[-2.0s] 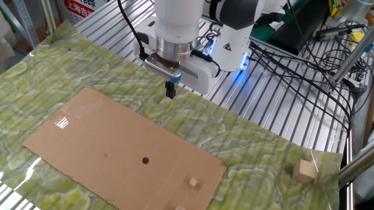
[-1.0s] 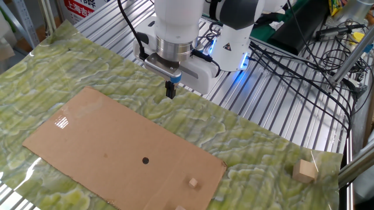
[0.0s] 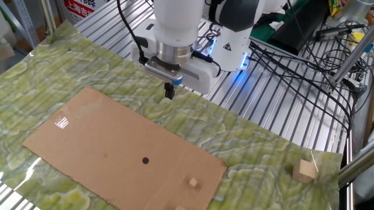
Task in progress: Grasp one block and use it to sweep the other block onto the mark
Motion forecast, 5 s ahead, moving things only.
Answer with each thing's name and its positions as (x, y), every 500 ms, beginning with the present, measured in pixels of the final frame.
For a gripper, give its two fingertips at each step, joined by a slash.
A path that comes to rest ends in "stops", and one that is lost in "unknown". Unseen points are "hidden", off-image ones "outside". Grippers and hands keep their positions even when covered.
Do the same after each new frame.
gripper: (169, 96)/(169, 96) (168, 102)/(168, 102) (164, 112)/(164, 112) (161, 113)/(161, 113) (161, 112)/(161, 112) (161, 113)/(161, 113) (155, 134)/(155, 134) (150, 149)/(150, 149) (150, 148)/(150, 148) (151, 154)/(151, 154) (154, 168)/(154, 168)

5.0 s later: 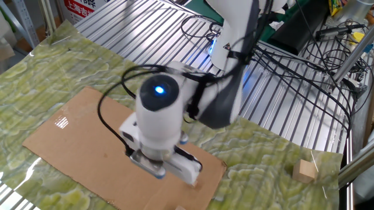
gripper: (157, 172)/(157, 172) (165, 182)/(165, 182) (165, 182)/(165, 182) (165, 188)/(165, 188) (166, 196)/(166, 196) (171, 198)/(171, 198) (173, 199)/(173, 199) (173, 199)/(173, 199) (173, 199)/(173, 199) (164, 192)/outside (167, 201)/outside

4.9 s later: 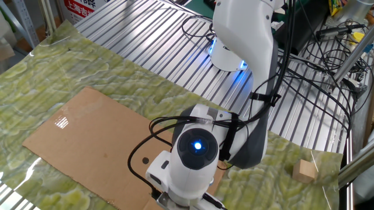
gripper: (167, 200)/outside (167, 201)/outside (167, 203)/outside (166, 204)/outside (165, 205)/outside (166, 206)/outside (166, 206)/outside (166, 206)/outside (166, 206)/outside (166, 206)/outside outside

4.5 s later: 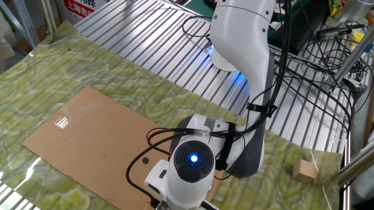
gripper: (166, 206)/outside outside (184, 208)/outside (192, 196)/(199, 201) (198, 185)/(205, 190) (200, 183)/(206, 187) (197, 186)/(204, 190) (195, 186)/(202, 190) (191, 183)/(198, 187) (181, 177)/(188, 181) (173, 174)/(180, 178)

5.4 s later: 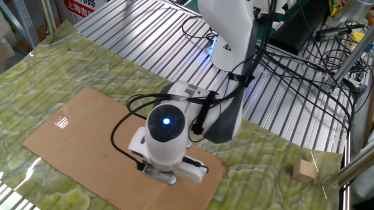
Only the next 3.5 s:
gripper: (164, 172)/(171, 174) (160, 169)/(167, 171) (174, 171)/(181, 174) (170, 169)/(177, 172) (161, 167)/(168, 170) (156, 166)/(163, 168) stops

